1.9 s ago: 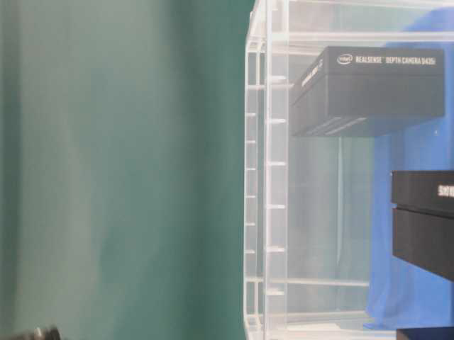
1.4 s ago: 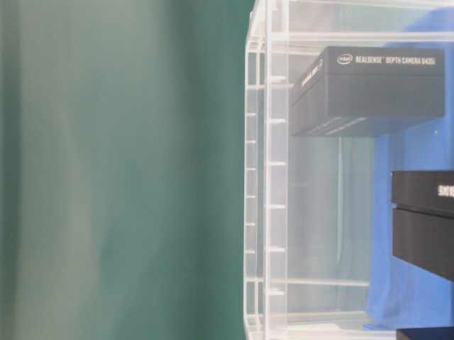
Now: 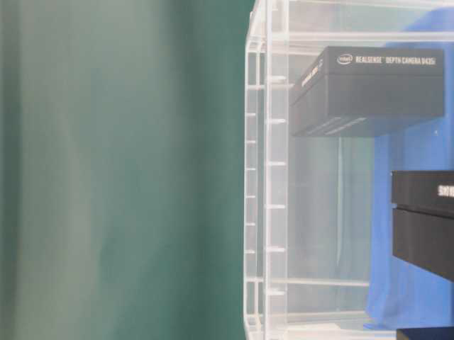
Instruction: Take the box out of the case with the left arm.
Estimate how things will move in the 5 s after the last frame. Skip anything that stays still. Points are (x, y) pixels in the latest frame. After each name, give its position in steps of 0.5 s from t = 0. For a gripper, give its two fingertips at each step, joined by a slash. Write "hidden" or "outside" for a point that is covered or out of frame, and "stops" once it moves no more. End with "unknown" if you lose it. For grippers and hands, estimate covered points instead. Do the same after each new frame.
robot's left gripper: outside outside outside (183, 333)/(168, 256) (193, 205)/(175, 124) (223, 152)/(207, 68) (236, 143)/(220, 58) (241, 134)/(222, 50) (241, 134)/(223, 50) (241, 136)/(223, 51) (244, 136)/(227, 51)

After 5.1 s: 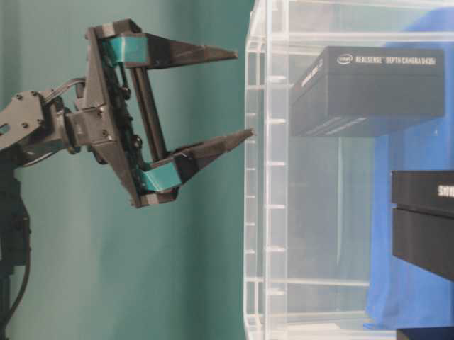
black RealSense D435i box: (369, 91) (369, 91) (369, 92) (368, 93) (368, 94) (365, 94) (295, 96) (222, 95) (150, 93) (138, 93) (139, 94)
robot's left gripper: (248, 138)/(231, 54) (281, 142)/(266, 60) (307, 141)/(293, 60) (336, 146)/(326, 66) (334, 130)/(325, 78) (333, 130)/(325, 77) (259, 135)/(248, 83) (160, 132)/(145, 80) (131, 135)/(115, 83) stops

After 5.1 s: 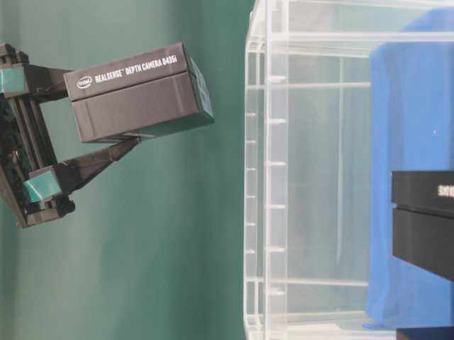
black RealSense D435i box: (139, 94) (133, 81) (160, 66) (198, 51) (243, 41) (327, 54) (411, 67) (437, 68) (438, 50) (438, 60) (438, 62)
robot's left gripper: (131, 136)/(115, 84) (128, 131)/(111, 77) (95, 103)/(69, 23) (82, 101)/(52, 7) (232, 114)/(209, 15) (404, 122)/(383, 30) (425, 120)/(406, 32) (442, 121)/(422, 33) outside/(424, 6) (435, 142)/(400, 6) (234, 132)/outside

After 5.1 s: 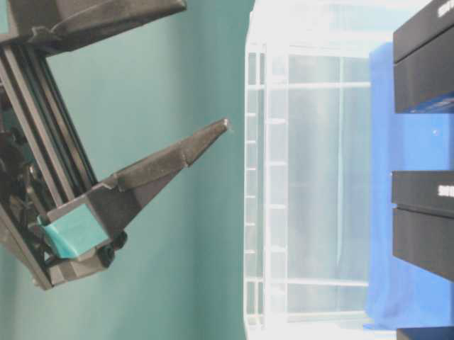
robot's left gripper: (226, 134)/(175, 1) (218, 220)/(169, 80) outside outside outside outside outside outside stops

